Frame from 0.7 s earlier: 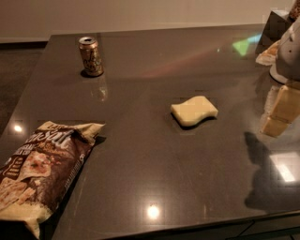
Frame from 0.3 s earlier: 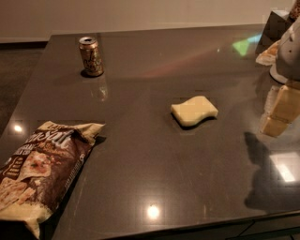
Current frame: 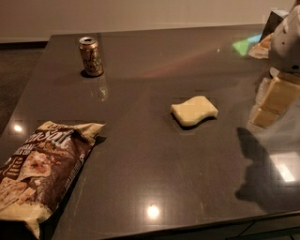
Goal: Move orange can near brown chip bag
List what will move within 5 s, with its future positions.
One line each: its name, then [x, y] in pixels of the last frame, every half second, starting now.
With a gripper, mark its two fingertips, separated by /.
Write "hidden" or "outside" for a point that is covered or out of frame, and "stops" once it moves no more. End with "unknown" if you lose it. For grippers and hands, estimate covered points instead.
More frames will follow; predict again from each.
robot gripper: [253, 128]/[249, 53] [216, 107]/[217, 38] [184, 92]/[193, 29] [157, 82]/[172, 25] [137, 79]/[153, 27] [118, 76]/[135, 29] [99, 69]/[118, 29] [90, 66]/[109, 29] [81, 63]/[100, 29] [76, 60]/[93, 30] [77, 58]/[92, 34]

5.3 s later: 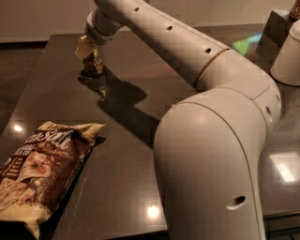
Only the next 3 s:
orange soda can: [91, 57] [91, 56] [91, 56] [84, 65] [76, 74] [69, 84] [65, 96]
robot gripper: [78, 56]/[90, 37] [81, 56]/[89, 42] [82, 57]/[90, 42] [75, 67]/[82, 51] [68, 78]/[75, 59] [62, 89]/[69, 68] [58, 101]/[65, 79]

